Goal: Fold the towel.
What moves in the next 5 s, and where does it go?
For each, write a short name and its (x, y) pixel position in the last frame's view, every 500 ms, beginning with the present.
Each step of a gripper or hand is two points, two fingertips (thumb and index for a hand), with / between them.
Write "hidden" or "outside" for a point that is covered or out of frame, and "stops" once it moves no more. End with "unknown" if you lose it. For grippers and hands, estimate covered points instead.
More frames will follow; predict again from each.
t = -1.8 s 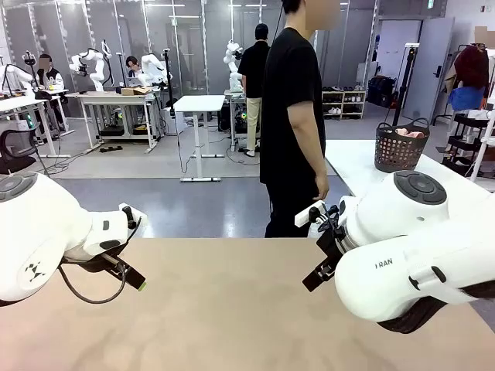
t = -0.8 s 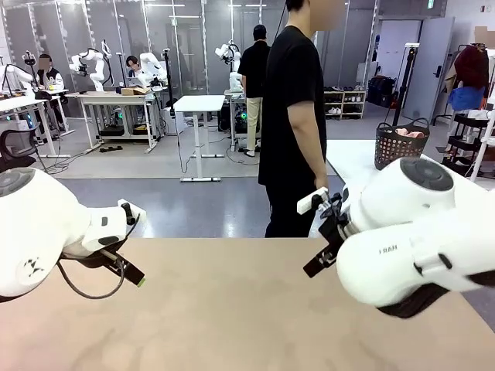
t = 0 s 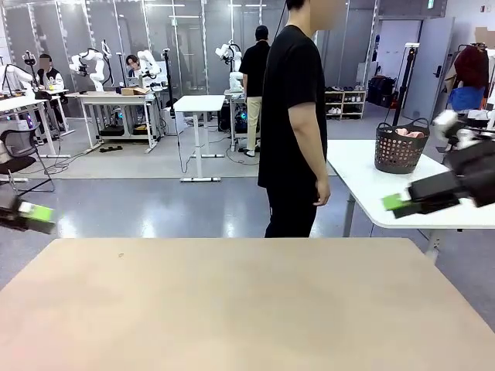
black perforated basket: (401, 148) (401, 148) (401, 148) (401, 148) (401, 148) (401, 148) (391, 146) (346, 157) (311, 179) (330, 207) (358, 230)
pink towel: (402, 145) (402, 145) (402, 145) (402, 145) (402, 145) (402, 145) (391, 144) (346, 154) (312, 175) (331, 203) (359, 225)
hand on the left: (327, 199)/(318, 205) (324, 201)/(315, 207) (325, 202)/(316, 209) (344, 169)/(344, 177) (365, 139)/(372, 152) (381, 128)/(390, 144) (374, 128)/(382, 142) (321, 133)/(326, 150) (278, 145)/(282, 167) (293, 165)/(294, 190) (318, 177)/(315, 207)
hand on the right: outside outside outside outside outside outside outside (336, 135)/(344, 139) (313, 151)/(324, 155) (335, 173)/(349, 179) (365, 193)/(381, 198)
robot's left gripper: (51, 220)/(55, 230) outside stops
robot's right gripper: (393, 216)/(383, 206) (468, 240)/(468, 218) (472, 246)/(476, 221) (478, 250)/(480, 223) stops

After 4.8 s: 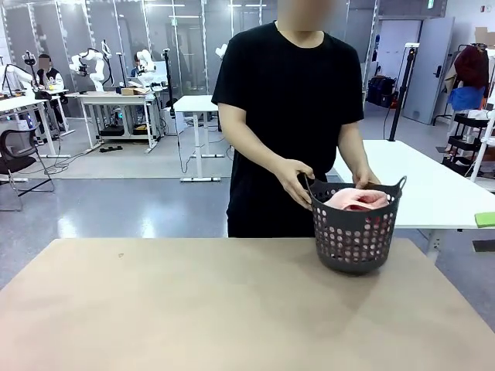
pink towel: (356, 221) (361, 230) (361, 232) (354, 228) (328, 175) (302, 123) (250, 121) (214, 177) (221, 250) (230, 267) (238, 248)
hand on the left: (313, 175)/(312, 203) (331, 182)/(329, 212) (359, 202)/(368, 218) (342, 202)/(343, 213) (295, 112)/(292, 120) (248, 22)/(241, 28) outside (217, 68)/(222, 81) (232, 177)/(228, 197) (237, 211)/(227, 234) (235, 176)/(220, 199)
hand on the right: (359, 188)/(376, 195) (372, 198)/(385, 201) (377, 197)/(383, 201) (380, 195)/(383, 203) (380, 194)/(383, 203) (380, 194)/(383, 203) (381, 195)/(383, 203) (382, 195)/(384, 203) (369, 170)/(384, 175) (329, 153)/(343, 159) (273, 146)/(276, 155)

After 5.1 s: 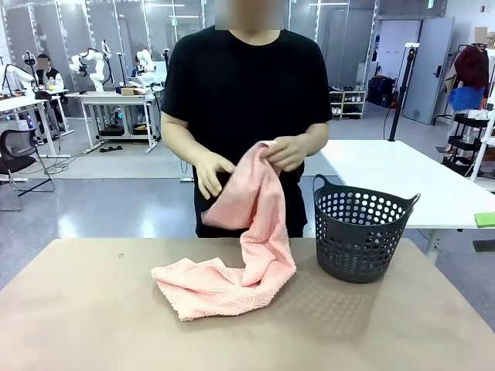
pink towel: (239, 244) (234, 242) (229, 241) (228, 241) (228, 240) (230, 241) (232, 239) (232, 236) (232, 234) stops
hand on the left: (234, 169)/(219, 192) (193, 196)/(195, 210) (160, 191)/(162, 203) (149, 183)/(151, 195) (139, 175)/(139, 186) (141, 171)/(139, 182) (144, 168)/(140, 179) (145, 163)/(140, 174) (144, 160)/(138, 171) (142, 158)/(137, 170) (143, 156)/(138, 167)
hand on the right: (262, 145)/(262, 155) (271, 148)/(273, 155) (284, 159)/(288, 166) (299, 165)/(302, 174) (314, 172)/(315, 182) (323, 175)/(323, 187) (328, 172)/(330, 185) (331, 171)/(332, 183) (330, 168)/(331, 180) (329, 165)/(329, 178) (329, 163)/(330, 176)
robot's left gripper: outside outside outside outside outside outside outside (18, 121)/(30, 87) (29, 131)/(42, 97) (44, 122)/(60, 88) (99, 133)/(118, 104)
robot's right gripper: (476, 249)/(479, 222) (476, 249)/(479, 222) (476, 249)/(479, 222) (476, 249)/(479, 222) (476, 249)/(479, 222) (489, 209)/(490, 193) (465, 134)/(463, 149) (411, 110)/(415, 142) (403, 110)/(408, 142) (384, 108)/(391, 140) (334, 123)/(345, 154)

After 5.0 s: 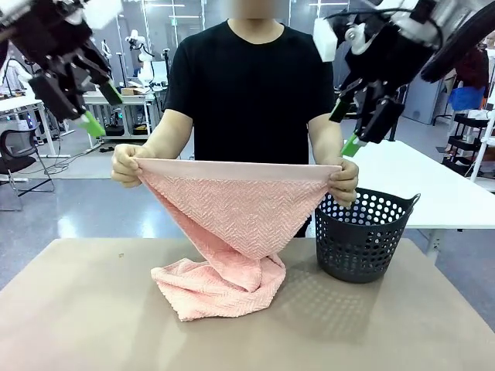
pink towel: (231, 232) (231, 230) (231, 230) (231, 229) (231, 229) (231, 229) (232, 229) (234, 224) (236, 220) (238, 216) (240, 215)
hand on the left: (143, 156)/(138, 167) (143, 155)/(138, 165) (142, 154)/(137, 164) (141, 153)/(137, 163) (142, 152)/(138, 162) (142, 152)/(138, 162) (145, 155)/(143, 166) (165, 174)/(163, 187) (185, 193)/(184, 208) (207, 203)/(206, 219) (235, 177)/(231, 188)
hand on the right: (329, 163)/(330, 176) (329, 162)/(331, 174) (330, 160)/(331, 172) (330, 158)/(332, 170) (329, 156)/(331, 168) (328, 157)/(329, 168) (324, 160)/(324, 172) (309, 176)/(306, 189) (294, 193)/(288, 205) (281, 200)/(273, 213) (276, 173)/(271, 184)
robot's left gripper: (99, 133)/(118, 104) (132, 158)/(150, 131) (158, 179)/(171, 153) (172, 194)/(180, 177) (173, 193)/(177, 184) (174, 189)/(175, 189) stops
robot's right gripper: (334, 123)/(345, 154) (310, 143)/(320, 171) (299, 165)/(306, 192) (299, 184)/(301, 199) (299, 190)/(299, 192) stops

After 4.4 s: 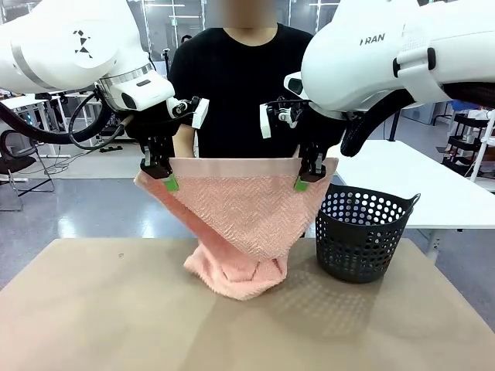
pink towel: (238, 216) (239, 215) (241, 213) (241, 222) (234, 223) (230, 223) (230, 220) (232, 210) (233, 212) (233, 217) (233, 219)
hand on the left: (201, 209)/(201, 225) (229, 182)/(226, 194) (258, 155)/(251, 163) (238, 164)/(235, 175) (212, 180)/(207, 191) (197, 189)/(191, 200) (186, 169)/(179, 180) (167, 128)/(161, 139) (151, 135)/(147, 147) (142, 152)/(135, 165) (140, 155)/(141, 173)
hand on the right: (282, 206)/(274, 219) (277, 179)/(271, 189) (272, 151)/(269, 160) (275, 150)/(268, 159) (283, 164)/(276, 175) (287, 167)/(279, 178) (288, 143)/(284, 153) (302, 119)/(306, 131) (321, 136)/(329, 150) (331, 154)/(336, 171) (329, 153)/(327, 167)

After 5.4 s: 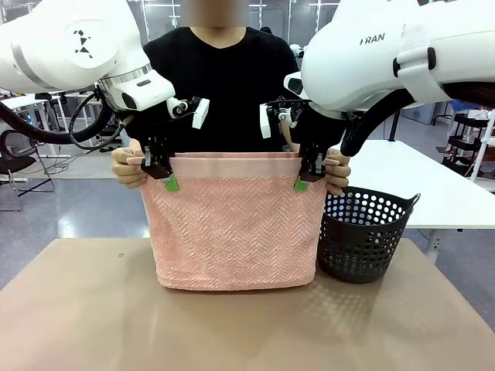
pink towel: (234, 219) (236, 217) (239, 213) (239, 210) (237, 210) (234, 210) (233, 209) stops
hand on the left: (142, 154)/(143, 169) (144, 151)/(145, 165) (157, 145)/(152, 157) (156, 141)/(152, 155) (152, 140)/(146, 155) (149, 140)/(141, 155) (146, 140)/(138, 154) (145, 140)/(137, 154) (145, 139)/(135, 154) (152, 145)/(140, 160) (188, 174)/(184, 189)
hand on the right: (329, 153)/(326, 169) (329, 149)/(324, 158) (332, 142)/(327, 155) (336, 140)/(333, 152) (333, 139)/(330, 150) (330, 137)/(327, 147) (328, 135)/(325, 146) (328, 134)/(324, 144) (329, 133)/(325, 143) (327, 139)/(328, 152) (316, 167)/(321, 181)
robot's left gripper: (175, 189)/(175, 188) (169, 191)/(176, 173) (154, 156)/(160, 131) (154, 160)/(159, 126) (161, 163)/(167, 131) (182, 170)/(183, 162) (182, 169)/(183, 168) stops
robot's right gripper: (298, 189)/(298, 190) (298, 174)/(300, 194) (304, 133)/(305, 157) (308, 121)/(309, 157) (302, 129)/(305, 163) (293, 157)/(294, 167) (294, 165)/(294, 166) stops

